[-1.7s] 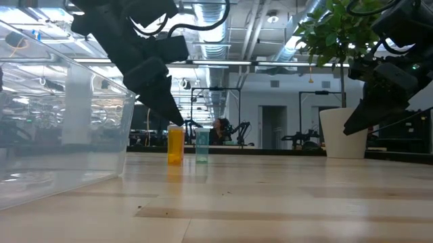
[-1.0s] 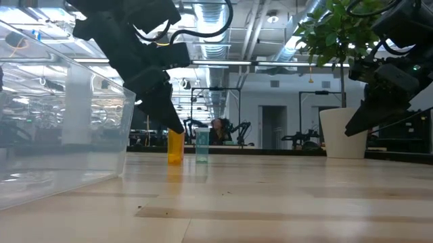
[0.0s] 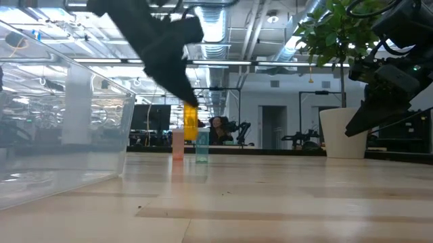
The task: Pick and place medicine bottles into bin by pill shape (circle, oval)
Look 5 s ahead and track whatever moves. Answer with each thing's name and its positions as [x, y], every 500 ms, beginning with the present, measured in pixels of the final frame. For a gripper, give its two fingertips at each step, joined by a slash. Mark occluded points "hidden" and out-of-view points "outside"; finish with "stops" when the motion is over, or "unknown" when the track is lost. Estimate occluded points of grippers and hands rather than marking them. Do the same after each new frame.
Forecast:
orange pill bottle: [191, 120] [141, 61] [91, 1] [51, 4] [24, 58] [14, 101] [16, 107] [12, 125] [6, 138] stops
robot's left gripper: [195, 107]/[196, 108] [197, 22]/[197, 14] outside outside [49, 57]/[40, 50] [35, 84]/[20, 80] [43, 80]/[25, 76] [34, 111]/[14, 113] [34, 111]/[14, 113] [32, 113]/outside [34, 111]/outside

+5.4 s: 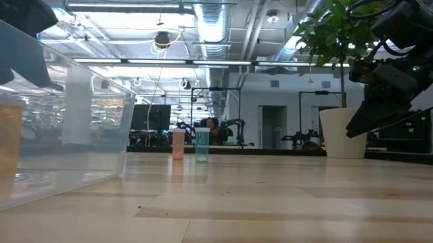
robot's left gripper: [44, 86]/[4, 83] [49, 74]/[9, 68] [75, 35]/[41, 19] [159, 50]/[158, 55] [226, 76]/[231, 77] [216, 118]/[219, 122] [208, 127]/[210, 132] [207, 128]/[207, 131] [207, 129]/[207, 130] [206, 127]/[206, 131] [203, 122]/[204, 128]

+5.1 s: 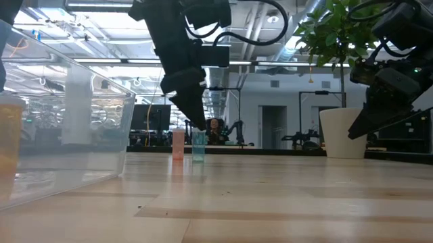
robot's left gripper: [204, 123]/[203, 129] [217, 99]/[218, 101] [213, 111]/[213, 113] [219, 105]/[220, 107] [212, 120]/[212, 122] [204, 125]/[202, 128] [201, 127]/[199, 130] [200, 128]/[199, 129] [202, 122]/[200, 127] [201, 125]/[200, 129] [201, 131]/[198, 135]

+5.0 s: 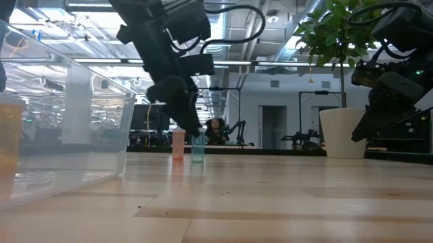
teal pill bottle: [198, 145] [198, 145] [198, 145] [217, 108] [157, 95] [96, 82] [62, 86] [68, 114] [72, 133] [73, 135] [74, 137]
robot's left gripper: [201, 131]/[198, 135] [204, 131]/[201, 135] [203, 133]/[202, 135] [220, 100]/[219, 99] outside outside [79, 79]/[69, 76] [83, 106]/[73, 106] [85, 110]/[74, 111] [83, 111]/[71, 112] [94, 111]/[81, 113]

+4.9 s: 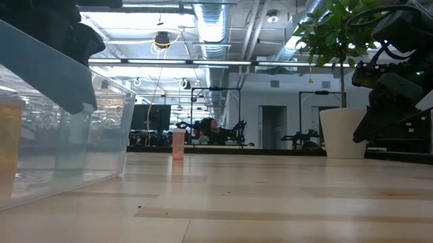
pink pill bottle: [178, 144] [178, 144] [178, 144] [178, 144] [178, 144] [178, 144] [178, 144] [178, 144] [177, 131] [158, 52] hidden
robot's left gripper: [93, 111]/[79, 113] [101, 94]/[86, 93] [128, 43]/[117, 37] [155, 30]/[149, 35] [183, 56]/[185, 56] [189, 108]/[190, 109] [185, 132]/[184, 135] [183, 132]/[183, 134] [183, 129]/[183, 130] [174, 50]/[173, 44] outside

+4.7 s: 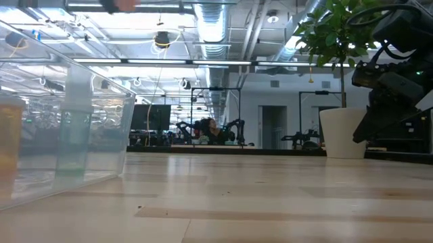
pink pill bottle: [124, 0] hidden [38, 11] [32, 53] [41, 63] [51, 72] [50, 74] [45, 75] [52, 77] [59, 89] [51, 112]
robot's left gripper: outside outside [66, 2]/outside [62, 34]/[40, 18] [84, 56]/[66, 47] [87, 58]/[70, 50] [77, 59]/[56, 49] [73, 59]/[50, 49] [81, 58]/[61, 50] [85, 64]/[66, 58] [74, 88]/[52, 85]

